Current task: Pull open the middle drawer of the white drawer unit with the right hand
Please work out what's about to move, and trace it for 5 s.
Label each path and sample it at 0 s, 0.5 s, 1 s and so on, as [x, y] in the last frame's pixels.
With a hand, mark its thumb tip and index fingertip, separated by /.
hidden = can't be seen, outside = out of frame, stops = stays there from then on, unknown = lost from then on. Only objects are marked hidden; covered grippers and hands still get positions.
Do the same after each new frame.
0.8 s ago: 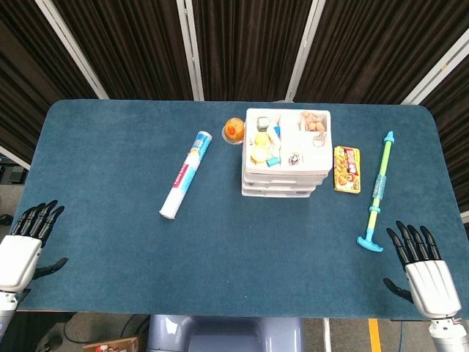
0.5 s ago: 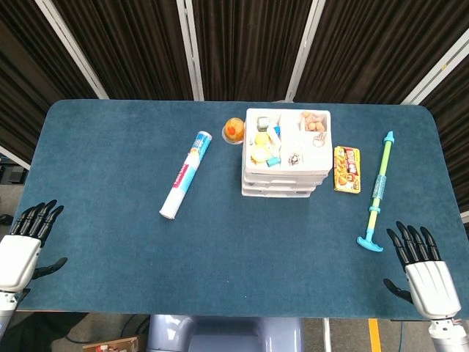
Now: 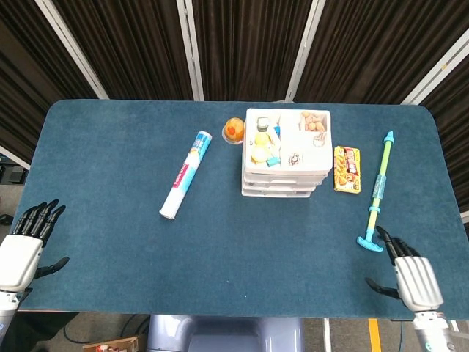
clear plastic middle drawer: [283, 161] [283, 161] [283, 161] [283, 161] [283, 161] [280, 163] [280, 163] [281, 163] [281, 163] [280, 164] [278, 169]
right robot hand: [366, 279]/[377, 227] [322, 262]/[322, 213] [286, 239]/[287, 196] [276, 222]/[281, 183] [272, 216]/[277, 180] [266, 215]/[268, 183] [265, 220]/[265, 191] [275, 218]/[274, 184] [286, 213]/[284, 180] [293, 207]/[289, 183] [293, 204]/[286, 195]

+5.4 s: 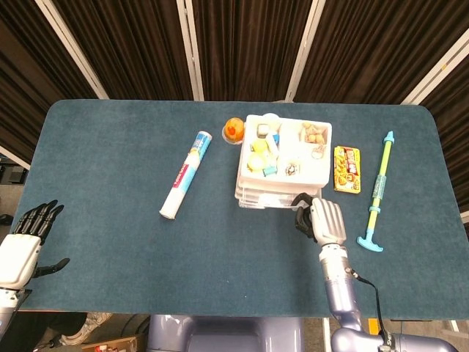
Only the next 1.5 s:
clear plastic middle drawer: [281, 178] [279, 192] stops
right robot hand: [299, 210]/[292, 205] [299, 221]/[290, 215] [291, 232]/[298, 189] [302, 239]/[313, 190]

